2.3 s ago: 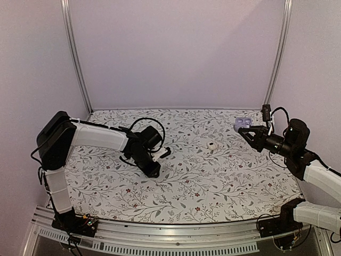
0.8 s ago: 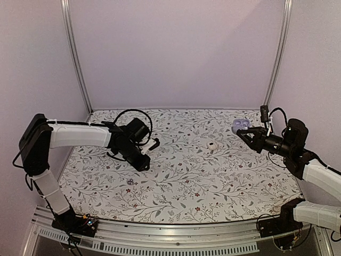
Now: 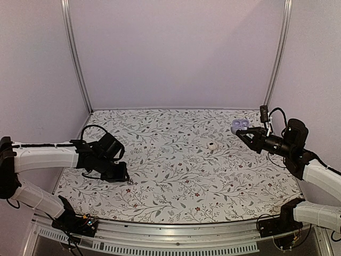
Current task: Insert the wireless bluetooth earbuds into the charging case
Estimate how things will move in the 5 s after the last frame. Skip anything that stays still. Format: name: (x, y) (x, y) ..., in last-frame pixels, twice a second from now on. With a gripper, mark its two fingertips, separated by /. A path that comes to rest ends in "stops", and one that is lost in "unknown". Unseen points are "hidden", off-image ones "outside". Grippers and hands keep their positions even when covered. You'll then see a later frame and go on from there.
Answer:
purple charging case: (240, 127) (239, 127) (239, 127) (235, 129) (218, 139) (196, 148) (184, 155) (180, 156) (179, 156) stops
purple earbud: (130, 182) (130, 181) (133, 179) (138, 170) (149, 152) (162, 152) (168, 155) (171, 156) (173, 157) stops
robot's left gripper: (124, 179)/(129, 179) (125, 184)/(130, 183) (130, 177)/(132, 177) (132, 172)/(133, 172) (145, 148)/(146, 149) (157, 152)/(158, 152) (164, 156)/(165, 156) (168, 154)/(169, 155) (170, 157)/(171, 157) stops
robot's right gripper: (237, 132)/(239, 131) (237, 133)/(239, 131) (237, 133)/(239, 131) (236, 133)/(238, 132) (216, 148)/(218, 143) (194, 155)/(197, 149) (182, 161)/(184, 154) (178, 162)/(180, 155) (177, 163)/(179, 157) stops

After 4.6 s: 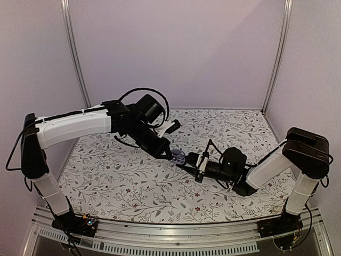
robot's left gripper: (170, 158)/(171, 158) (170, 158)/(171, 159) (170, 159)/(171, 160) (169, 158)/(172, 159) (168, 156)/(172, 157) (167, 155)/(172, 157) (165, 151)/(171, 154) (149, 124)/(161, 136) (147, 135)/(152, 154) (162, 158)/(163, 168) (161, 157)/(162, 164)
robot's right gripper: (176, 165)/(179, 158) (176, 165)/(178, 158) (176, 165)/(178, 159) (176, 164)/(178, 158) (176, 163)/(178, 157) (175, 163)/(178, 157) (175, 163)/(178, 156) (175, 164)/(177, 157) (175, 165)/(176, 158) (173, 168)/(173, 162) (172, 170)/(172, 163)

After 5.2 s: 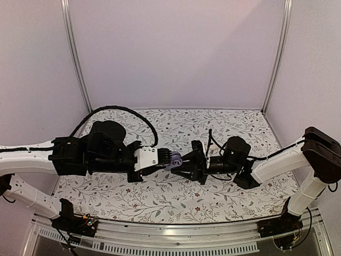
purple charging case: (173, 161) (173, 162) (173, 162) (173, 162) (174, 160) (173, 159) (174, 160) (173, 161) (174, 161) (178, 155) (186, 146)
robot's left gripper: (164, 160)/(165, 167) (165, 163)/(165, 166) (166, 165)/(166, 165) (166, 164)/(166, 164) (167, 161)/(168, 164) (158, 141)/(162, 161) (160, 145)/(166, 172) (167, 155)/(170, 178) (170, 159)/(171, 179) (136, 125)/(154, 148) (132, 130)/(151, 146)
robot's right gripper: (171, 170)/(171, 164) (172, 172)/(171, 165) (172, 172)/(171, 165) (172, 171)/(172, 164) (172, 170)/(172, 163) (173, 168)/(172, 161) (173, 170)/(173, 163) (172, 169)/(172, 162) (174, 168)/(173, 162) (178, 159)/(178, 154) (187, 150)/(188, 147)

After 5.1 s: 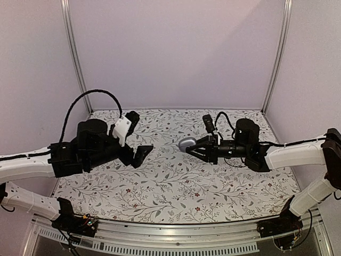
purple charging case: (188, 145) (186, 146) (186, 146) hidden (171, 144) hidden hidden hidden hidden (124, 147) (124, 147)
robot's left gripper: (135, 132)/(154, 149) (163, 141)/(176, 166) (179, 139)/(187, 157) (182, 142)/(188, 155) (170, 141)/(177, 152) (135, 136)/(143, 138) (124, 145)/(132, 145) (122, 147)/(130, 147) (120, 147)/(128, 147) (118, 145)/(130, 145) (117, 128)/(132, 128)
robot's right gripper: (187, 150)/(188, 147) (186, 151)/(186, 149) (184, 152)/(185, 151) (183, 153)/(184, 152) (194, 140)/(196, 138) (225, 114)/(233, 114) (234, 120)/(243, 124) (230, 129)/(240, 132) (229, 133)/(239, 135) (227, 131)/(238, 133) (221, 129)/(232, 130)

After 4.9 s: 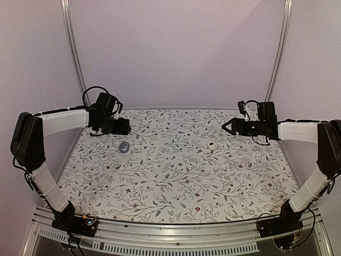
white charging case: (212, 146) (212, 146) (212, 146) (212, 147) (210, 155) (204, 159) (183, 153) (175, 159) stops
robot's left gripper: (116, 130)/(130, 130) (124, 133)/(139, 135) (124, 133)/(139, 135) (124, 132)/(139, 135) (125, 131)/(140, 134) (129, 135)/(143, 138) (143, 145)/(149, 147) (158, 155)/(161, 158) (165, 156)/(168, 157) (168, 157)/(171, 158) (168, 156)/(171, 157)
robot's right gripper: (223, 127)/(233, 128) (214, 137)/(226, 136) (208, 145)/(219, 142) (209, 147)/(216, 145) (209, 155)/(216, 152) (200, 162)/(206, 158) (181, 162)/(184, 153) (175, 162)/(178, 151) (171, 163)/(174, 152) (170, 161)/(174, 150) (171, 160)/(175, 148)

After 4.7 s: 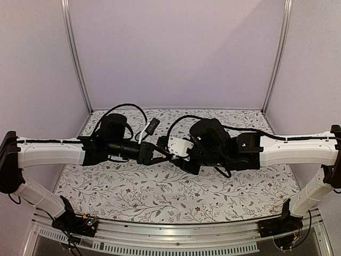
white charging case: (174, 159) (174, 158) (172, 157) (165, 155) (160, 155) (160, 160) (163, 162) (163, 161) (163, 159) (165, 156) (166, 156)
robot's left gripper: (168, 157)/(170, 158) (169, 156)/(171, 156) (169, 156)/(170, 156) (165, 157)/(166, 159) (156, 156)/(157, 159) (158, 160)/(158, 164) (161, 163)/(162, 167) (162, 162)/(162, 166) (162, 163)/(162, 167) (163, 157)/(163, 161) (164, 156)/(164, 160)
robot's right gripper: (171, 161)/(175, 149) (171, 160)/(175, 148) (170, 162)/(176, 146) (178, 151)/(189, 125) (175, 142)/(185, 117) (163, 156)/(170, 134) (161, 159)/(168, 137) (160, 160)/(167, 138) (165, 149)/(173, 130) (177, 145)/(182, 126) (174, 151)/(176, 135)

